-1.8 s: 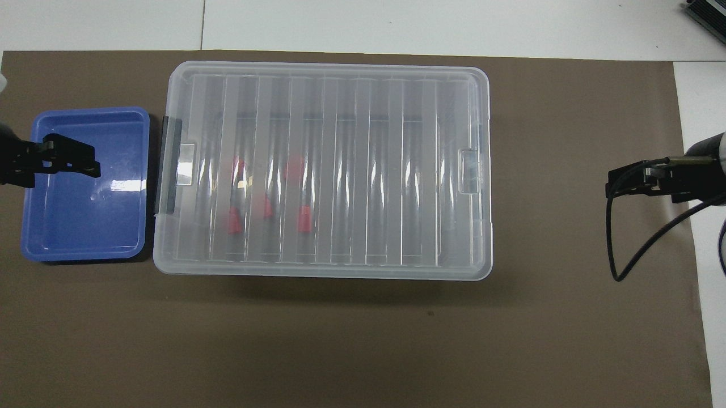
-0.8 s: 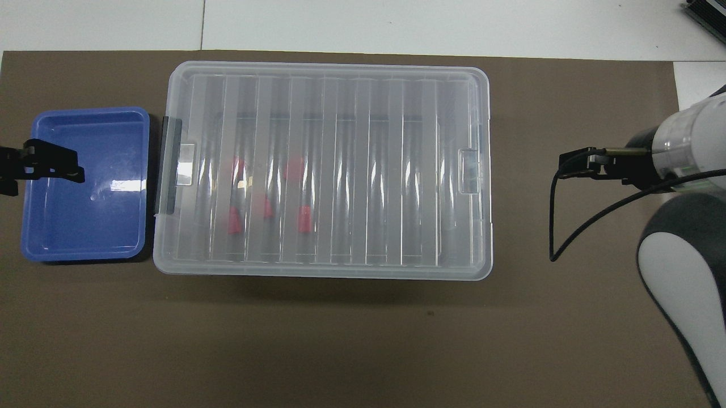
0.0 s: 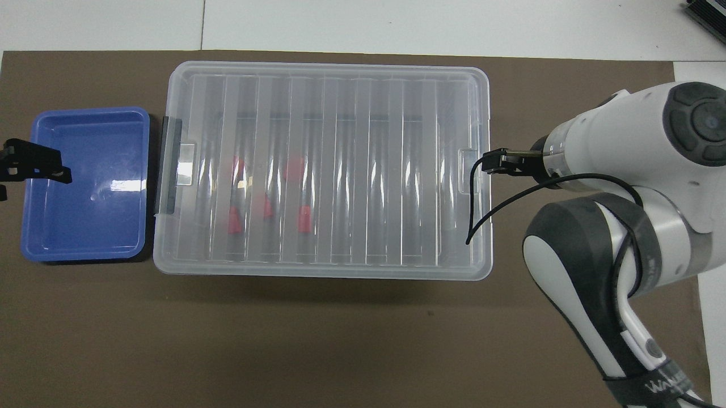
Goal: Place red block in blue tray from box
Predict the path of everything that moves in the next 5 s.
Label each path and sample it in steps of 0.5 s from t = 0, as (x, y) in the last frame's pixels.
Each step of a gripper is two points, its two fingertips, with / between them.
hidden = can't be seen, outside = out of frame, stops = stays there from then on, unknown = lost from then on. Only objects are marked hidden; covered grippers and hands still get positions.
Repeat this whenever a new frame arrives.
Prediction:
clear ribbed plastic lid: (326, 170) (326, 170) (326, 170) (336, 170) (367, 170) (414, 170) (437, 171) (450, 172) stops
robot's left gripper: (64, 175)/(2, 191) (70, 173)/(9, 193) (76, 177)/(15, 196) (72, 178)/(11, 198) (74, 176)/(13, 195) (83, 165)/(24, 185) (182, 152)/(126, 172) (255, 161)/(210, 180) (261, 171)/(220, 189) (270, 185)/(232, 201) (286, 201)/(249, 214)
robot's right gripper: (537, 172)/(488, 167) (516, 173)/(470, 169) (526, 173)/(481, 170) (554, 166)/(509, 167) (588, 159)/(544, 166) (614, 157)/(572, 169) (639, 158)/(598, 173) (641, 160)/(599, 176) (660, 176)/(612, 185) (633, 183)/(579, 184) (656, 178)/(596, 178)

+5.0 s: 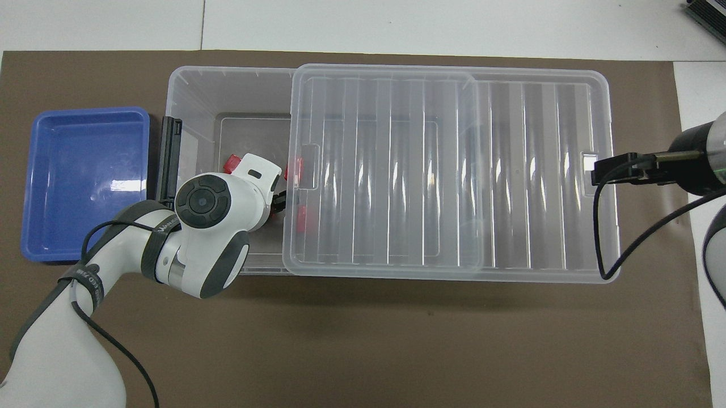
red block: hidden hidden hidden hidden (223, 176) (120, 171) (47, 143) (59, 156) (80, 171) (88, 176) (91, 179)
robot's left gripper: (286, 201)/(249, 214) (286, 204)/(253, 215) (277, 207)/(263, 212) (271, 202)/(257, 206) (235, 178)/(218, 184) (138, 174)/(118, 177) (43, 159)/(23, 160) (75, 176)/(58, 177) (90, 185)/(75, 187) (98, 189)/(83, 190) (107, 188)/(72, 191)
robot's right gripper: (657, 177)/(596, 178) (650, 178)/(590, 175) (654, 178)/(594, 174) (654, 178)/(594, 174) (654, 179)/(594, 175) (654, 179)/(594, 175) (653, 179)/(594, 175) (654, 180)/(594, 175) (672, 181)/(615, 174) (691, 176)/(642, 171) (672, 174)/(637, 171)

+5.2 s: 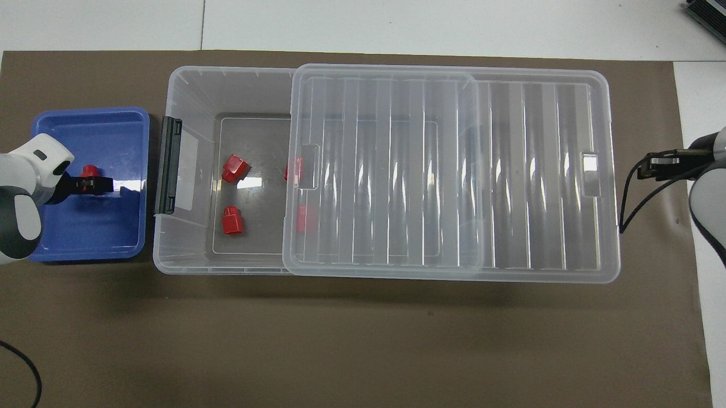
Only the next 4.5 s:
clear ribbed plastic lid: (450, 172) (446, 172) (431, 172) (364, 171) (329, 170) (320, 170) stops
robot's left gripper: (106, 185)/(65, 189) (81, 162)/(34, 164) (44, 162)/outside (73, 188)/(10, 180) (84, 195)/(20, 184) (82, 203)/(16, 190) (82, 205)/(17, 192) (71, 204)/(5, 193) (76, 204)/(10, 193) (78, 203)/(13, 191)
robot's right gripper: (658, 175)/(639, 173) (628, 170)/(628, 170) (587, 168)/(586, 168) (525, 174)/(524, 174) (491, 182)/(490, 182) (495, 179)/(495, 179) (570, 180)/(547, 179) (647, 197)/(592, 191) (675, 190)/(615, 184) (683, 193)/(621, 188)

